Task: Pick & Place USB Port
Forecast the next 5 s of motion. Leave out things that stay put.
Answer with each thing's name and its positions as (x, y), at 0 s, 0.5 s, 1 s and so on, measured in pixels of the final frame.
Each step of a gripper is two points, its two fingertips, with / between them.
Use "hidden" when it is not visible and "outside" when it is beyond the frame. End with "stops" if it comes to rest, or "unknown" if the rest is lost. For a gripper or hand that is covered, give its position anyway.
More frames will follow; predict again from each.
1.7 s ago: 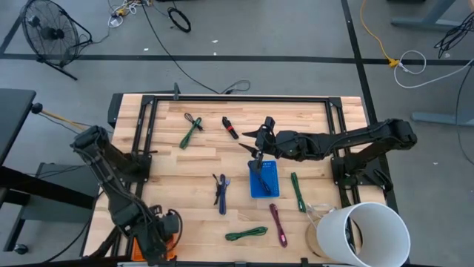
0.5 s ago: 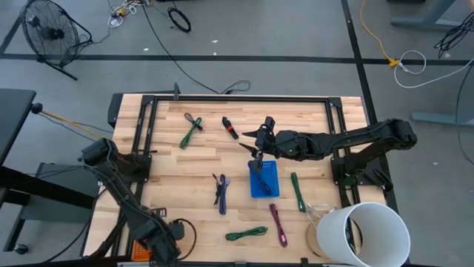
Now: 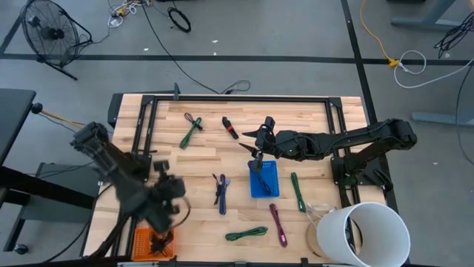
green bundled cable: (190, 133) (190, 133) (190, 133) (190, 133) (190, 133) (190, 133) (192, 132) (202, 130) (217, 141) (227, 149) (232, 153)
robot's left gripper: (182, 177)/(182, 178) (187, 141)/(187, 142) (188, 123)/(189, 124) (192, 130)/(193, 131) (190, 126)/(195, 131) (191, 129)/(195, 134) (193, 132)/(194, 132) (206, 127)/(207, 127) (219, 139)/(219, 140) (230, 149)/(230, 150) (233, 153)/(233, 154)
robot's right gripper: (239, 143)/(242, 134) (239, 143)/(242, 134) (239, 143)/(242, 134) (240, 144)/(243, 135) (240, 144)/(243, 135) (240, 144)/(243, 135) (240, 144)/(243, 135) (240, 144)/(243, 135) (235, 150)/(237, 140) (233, 156)/(233, 146) (230, 154)/(230, 147)

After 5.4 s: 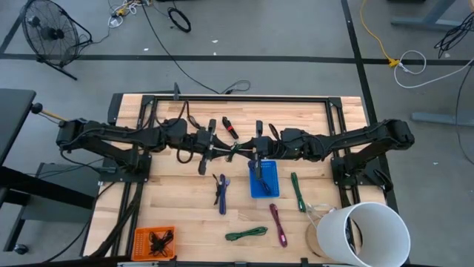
green bundled cable: (233, 152) (261, 164) (268, 176) stops
green bundled cable: (298, 192) (298, 192) (298, 192) (298, 192) (298, 192) (298, 192) (298, 192) (298, 192) (298, 190) (295, 178) (273, 171)
robot's right gripper: (232, 148)/(232, 147) (255, 159)/(255, 159) (263, 173)/(263, 172) (264, 173)/(264, 173) (263, 174)/(267, 167) (281, 177)/(284, 172) (293, 185)/(299, 182) (294, 192)/(301, 187) (297, 192)/(300, 189) (296, 178)/(296, 177) (270, 171)/(270, 171)

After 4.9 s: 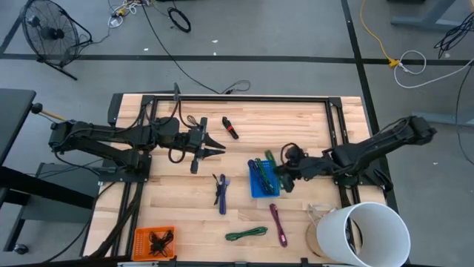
green bundled cable: (276, 169) (265, 177) (264, 177) (261, 177) (257, 177) stops
robot's left gripper: (226, 148)/(225, 152) (226, 148)/(225, 152) (226, 149)/(225, 152) (226, 149)/(225, 152) (226, 149)/(225, 153) (225, 149)/(225, 153) (225, 150)/(224, 153) (223, 122)/(224, 125) (228, 121)/(228, 123) (229, 130)/(228, 133) (231, 130)/(228, 137)
robot's right gripper: (273, 170)/(273, 170) (262, 175)/(262, 175) (262, 174)/(262, 174) (260, 176)/(260, 175) (258, 177)/(261, 172) (254, 183)/(256, 178) (249, 152)/(252, 147) (248, 140)/(252, 136) (248, 141)/(251, 137) stops

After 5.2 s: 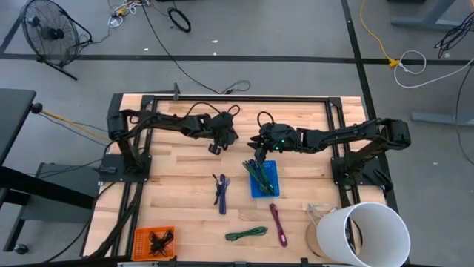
black cable with red strap: (230, 128) (230, 128) (230, 128) (230, 128) (230, 128) (230, 127) (229, 125) (214, 139) (196, 156) (174, 193) (160, 234)
robot's left gripper: (233, 131)/(230, 138) (236, 128)/(233, 136) (232, 130)/(232, 130) (237, 132)/(236, 133) (237, 124)/(236, 132) (234, 121)/(234, 130) (232, 125)/(232, 127) (229, 129)/(229, 130) (202, 154)/(202, 156) (172, 195)/(172, 198) (159, 237)/(159, 239)

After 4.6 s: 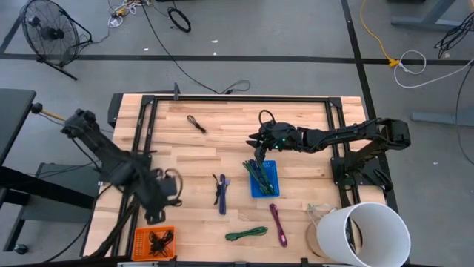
black cable with red strap: (170, 201) (158, 242) (157, 244) stops
robot's left gripper: (168, 202)/(168, 204) (158, 241)/(158, 244) (157, 242)/(157, 247) (156, 243)/(156, 248) (155, 239)/(156, 247) (175, 200)/(176, 207) (186, 164)/(186, 169) (194, 140)/(195, 145) (198, 117)/(200, 121) (194, 122)/(198, 123) (196, 127)/(200, 126)

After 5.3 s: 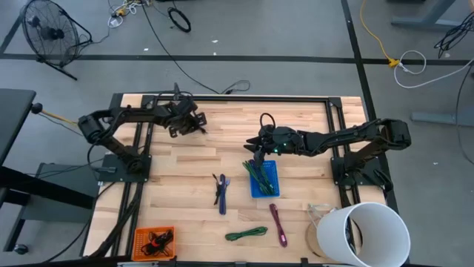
thin black bundled cable: (196, 124) (196, 124) (196, 124) (200, 126) (210, 145) (198, 183) (173, 214) (163, 223) (159, 229) (159, 231) (159, 233)
robot's left gripper: (195, 131)/(199, 129) (195, 126)/(200, 124) (195, 129)/(199, 127) (200, 130)/(201, 130) (211, 146)/(212, 147) (200, 185)/(201, 186) (169, 218)/(169, 220) (155, 235)/(155, 237) (149, 231)/(149, 232) (152, 234)/(153, 235) (154, 237)/(154, 241)

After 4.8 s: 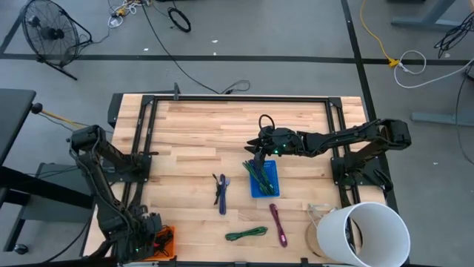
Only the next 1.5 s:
robot's left gripper: (153, 235)/(153, 238) (153, 236)/(154, 241) (163, 230)/(164, 238) (191, 207)/(194, 215)

